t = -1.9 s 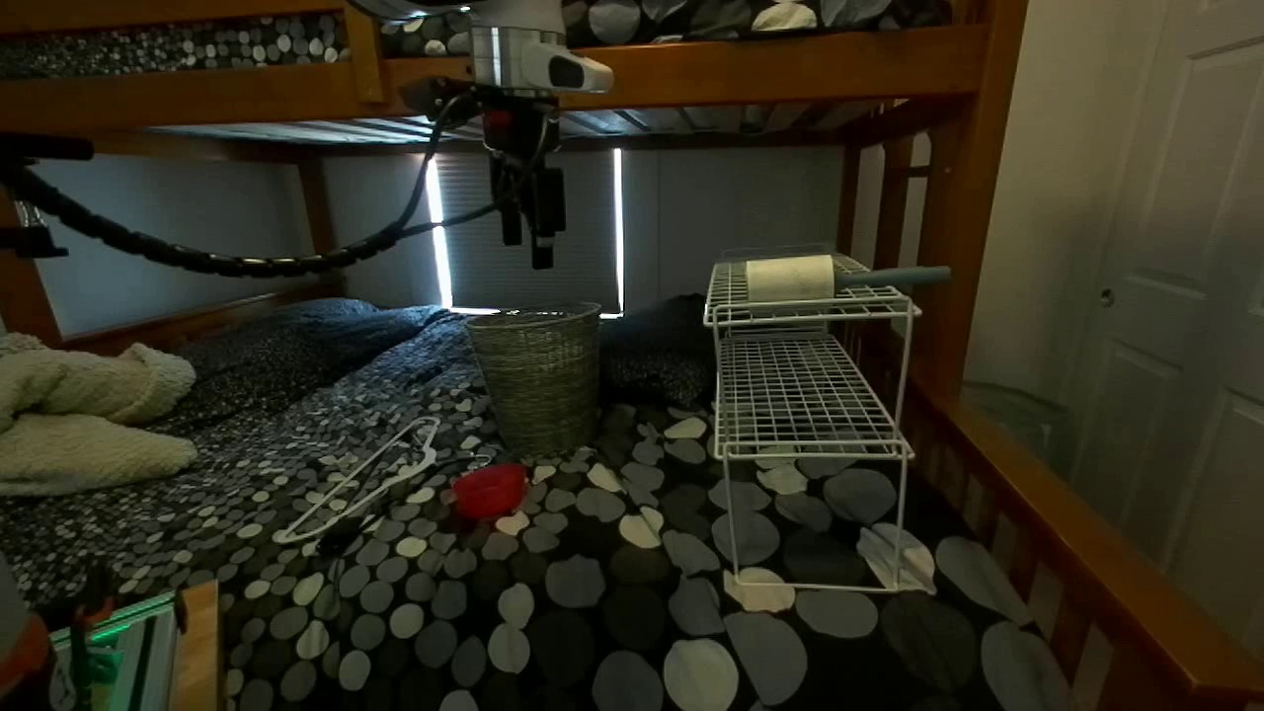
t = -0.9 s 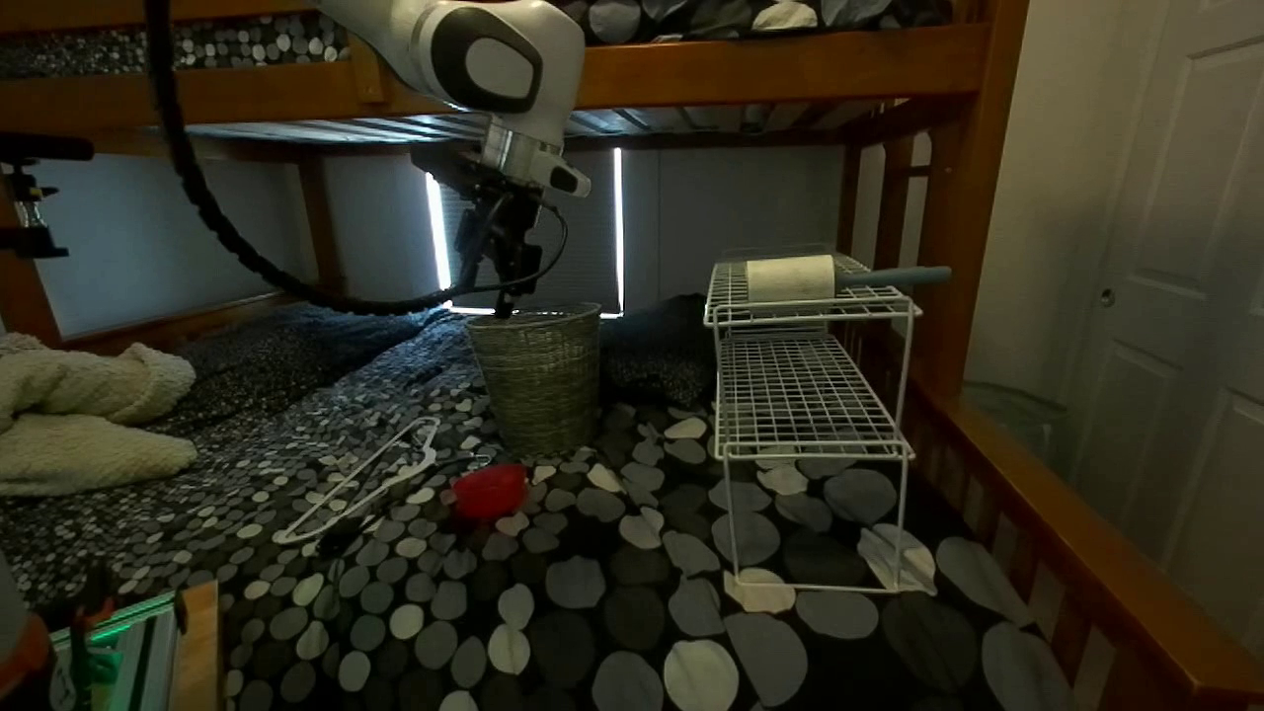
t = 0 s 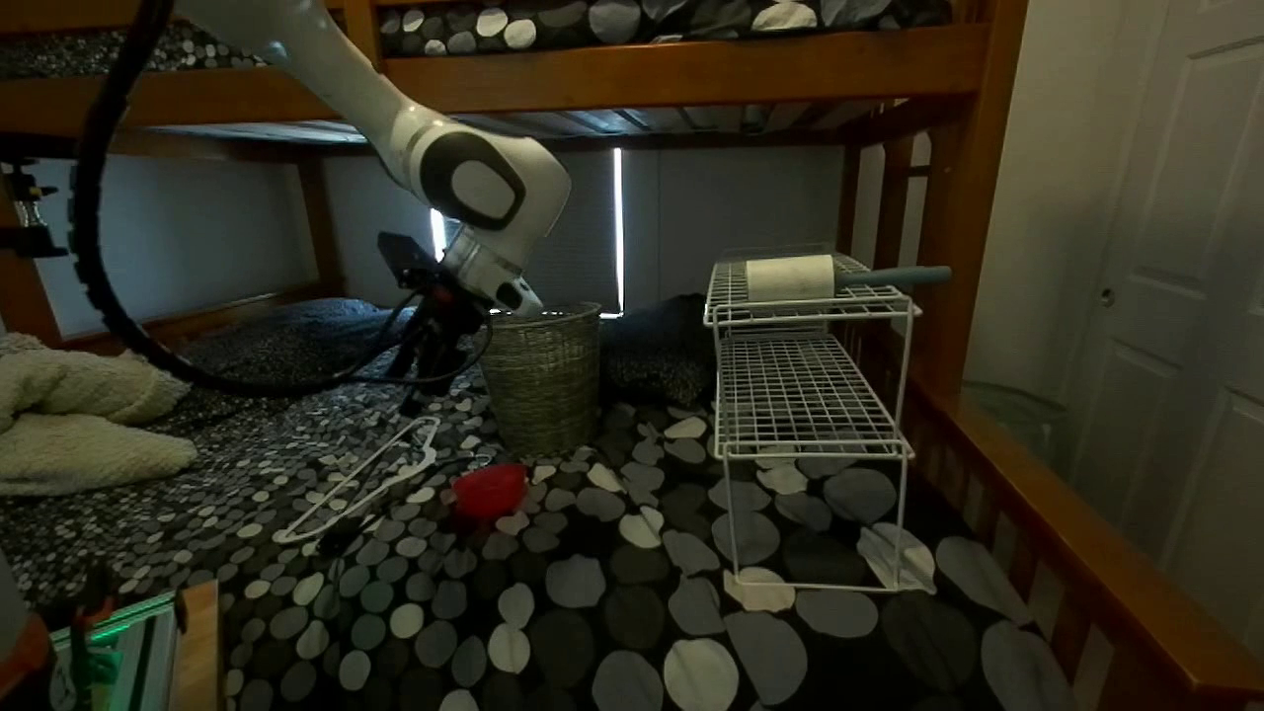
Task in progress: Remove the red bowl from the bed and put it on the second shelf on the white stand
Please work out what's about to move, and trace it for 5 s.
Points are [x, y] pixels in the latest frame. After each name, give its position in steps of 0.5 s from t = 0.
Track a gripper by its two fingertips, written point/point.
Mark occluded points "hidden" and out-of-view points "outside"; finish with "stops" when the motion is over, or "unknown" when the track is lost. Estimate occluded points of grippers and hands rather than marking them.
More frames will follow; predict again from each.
gripper: [409, 414]/[395, 381] [425, 497]/[428, 466] [462, 490]/[461, 470] [539, 414]/[531, 415] [567, 419]/[553, 411] [568, 436]/[541, 425] [560, 426]/[531, 416] [493, 444]/[460, 429] [479, 457]/[450, 442] [493, 460]/[468, 444] [504, 495]/[484, 478]

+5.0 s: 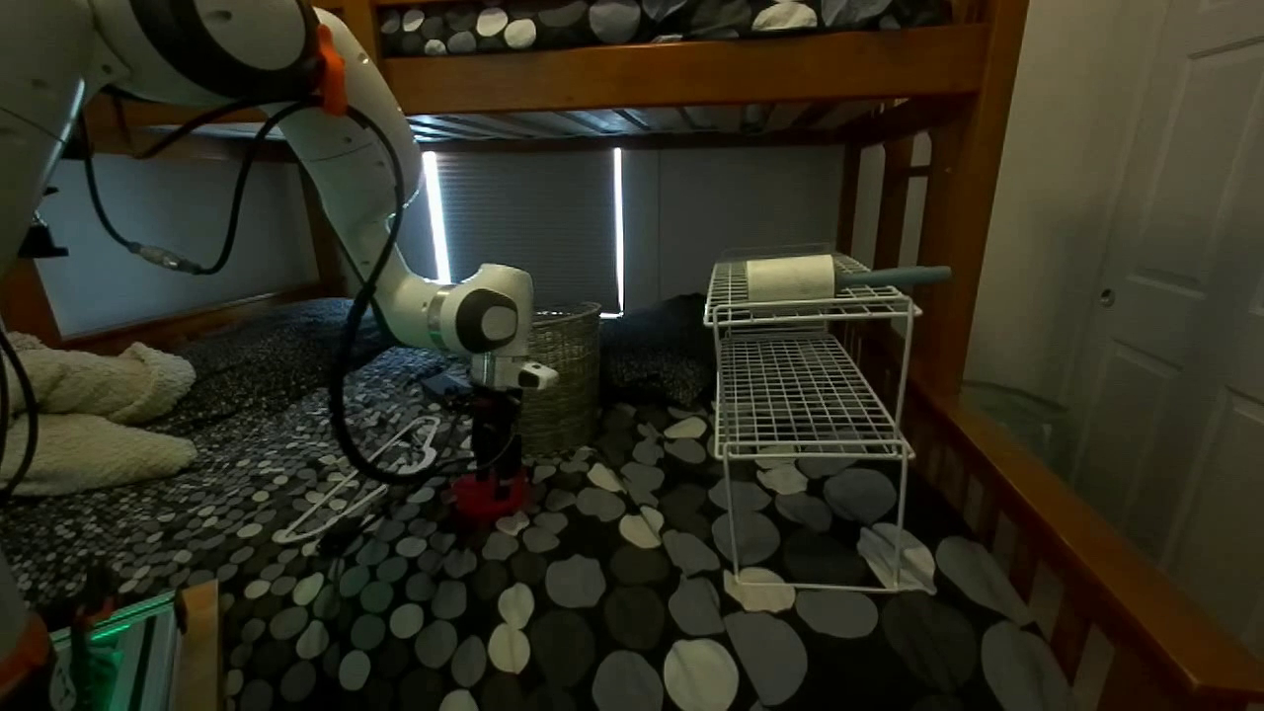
red bowl: [488, 492] [490, 495] [494, 497] [510, 502] [543, 468] [584, 437] [610, 420] [650, 392] [694, 381] [717, 373] [725, 371]
gripper: [504, 495]/[484, 478] [506, 508]/[499, 500] [506, 505]/[505, 505] [512, 522]/[512, 520] [531, 493]/[531, 491] [566, 451]/[567, 449] [575, 439]/[577, 437] [615, 401]/[617, 400] [662, 390]/[664, 389] [680, 393]/[683, 392] [694, 384]/[696, 383]

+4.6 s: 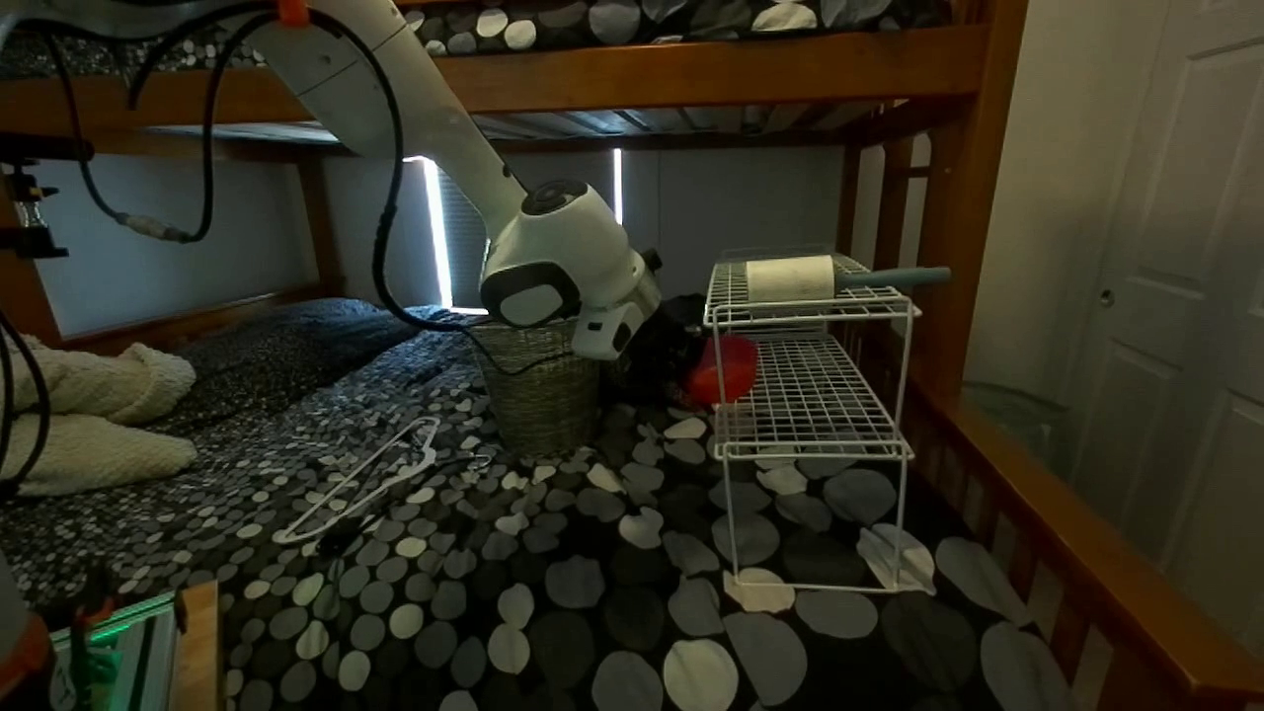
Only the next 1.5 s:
red bowl: [721, 371] [726, 371] [738, 387] [750, 404]
gripper: [686, 387]/[688, 386] [696, 387]/[698, 386] [715, 402]/[717, 401] [709, 409]/[735, 392]

